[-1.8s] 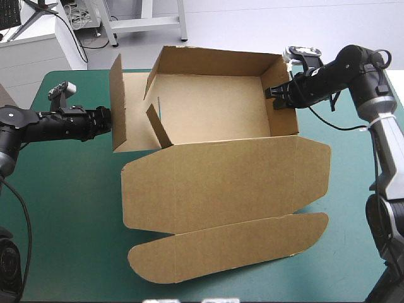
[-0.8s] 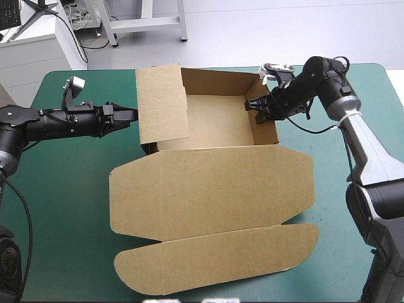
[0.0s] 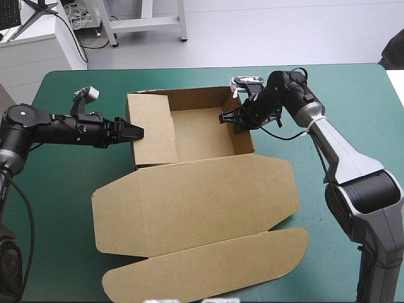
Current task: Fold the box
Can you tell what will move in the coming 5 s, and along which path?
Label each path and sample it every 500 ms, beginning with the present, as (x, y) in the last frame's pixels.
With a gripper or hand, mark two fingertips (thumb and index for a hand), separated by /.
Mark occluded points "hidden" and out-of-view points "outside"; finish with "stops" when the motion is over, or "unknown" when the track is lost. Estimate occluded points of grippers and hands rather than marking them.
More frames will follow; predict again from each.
brown cardboard box: (197, 198) (194, 201) (193, 203) (196, 204) (200, 197) (206, 207) (208, 210) stops
left gripper: (143, 132)/(143, 135) (143, 143)/(141, 146) (142, 146)/(140, 149) (137, 151)/(134, 153) (140, 145)/(134, 146) (154, 152)/(147, 153) (161, 138)/(153, 139) (164, 117)/(156, 119) (167, 96)/(159, 99) (133, 75)/(121, 77) (98, 87)/(81, 77)
right gripper: (234, 131)/(238, 130) (230, 131)/(234, 130) (232, 135)/(235, 134) (234, 137)/(238, 136) (241, 131)/(245, 130) (250, 147)/(255, 146) (250, 138)/(256, 137) (248, 121)/(254, 120) (246, 104)/(253, 103) (251, 94)/(258, 93) (246, 99)/(255, 98)

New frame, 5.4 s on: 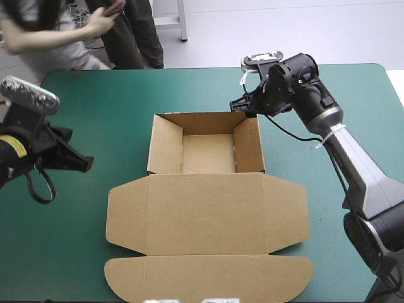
brown cardboard box: (208, 211) (208, 211) (208, 211) (207, 211) (206, 212) (240, 195) (311, 175) (360, 183) (364, 188) stops
left gripper: (83, 158)/(69, 133) (87, 226)/(75, 197) (89, 264)/(78, 233) (91, 271)/(80, 239) stops
right gripper: (247, 115)/(258, 114) (244, 133)/(263, 130) (243, 146)/(264, 140) (247, 148)/(258, 144) (249, 148)/(254, 146) (287, 134)/(292, 133) (335, 116)/(340, 116) outside outside outside (357, 218)/(388, 215)
hand on the right: (104, 8)/(119, 14) outside (26, 32)/(40, 37) (91, 40)/(100, 45) (190, 25)/(190, 29) (157, 23)/(153, 27) (41, 41)/(39, 47) (25, 36)/(27, 42) outside outside outside

